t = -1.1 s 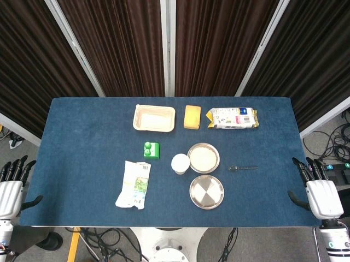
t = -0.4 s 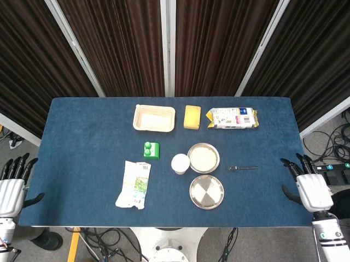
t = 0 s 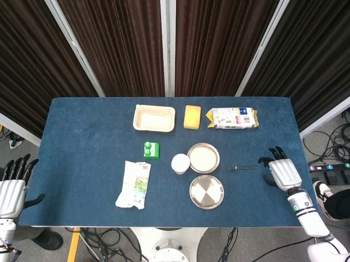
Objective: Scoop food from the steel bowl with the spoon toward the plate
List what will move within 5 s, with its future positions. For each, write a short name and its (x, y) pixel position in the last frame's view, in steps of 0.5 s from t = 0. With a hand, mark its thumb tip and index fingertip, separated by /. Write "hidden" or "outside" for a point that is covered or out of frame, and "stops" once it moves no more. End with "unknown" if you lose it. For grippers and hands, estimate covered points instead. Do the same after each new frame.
clear plastic spoon: (242, 168) (242, 168) (242, 168) (242, 168) (242, 168) (239, 164) (229, 154) (208, 152) (202, 154) (210, 153) (207, 152)
right robot hand: (264, 175)/(259, 162) (249, 172)/(246, 164) (246, 170)/(244, 165) (245, 170)/(243, 165) (245, 170)/(243, 165) (242, 164)/(240, 161) (235, 152)/(232, 148) (211, 150)/(207, 146) (205, 153)/(201, 148) (215, 151)/(210, 146) (213, 151)/(208, 144)

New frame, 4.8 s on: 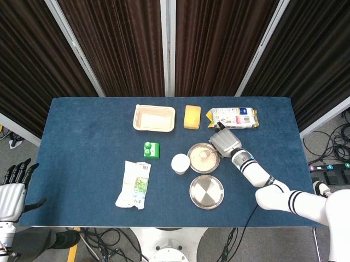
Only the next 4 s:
clear plastic spoon: (211, 152) (201, 152) (190, 157) (183, 162) (184, 163) (191, 160) (202, 180) (208, 192) (207, 192)
right robot hand: (217, 151)/(212, 145) (208, 151)/(202, 144) (193, 155)/(187, 149) (183, 161)/(173, 153) (184, 163)/(174, 153) (197, 160)/(193, 151) (208, 179)/(204, 171) (216, 191)/(209, 179) (217, 192)/(208, 175)

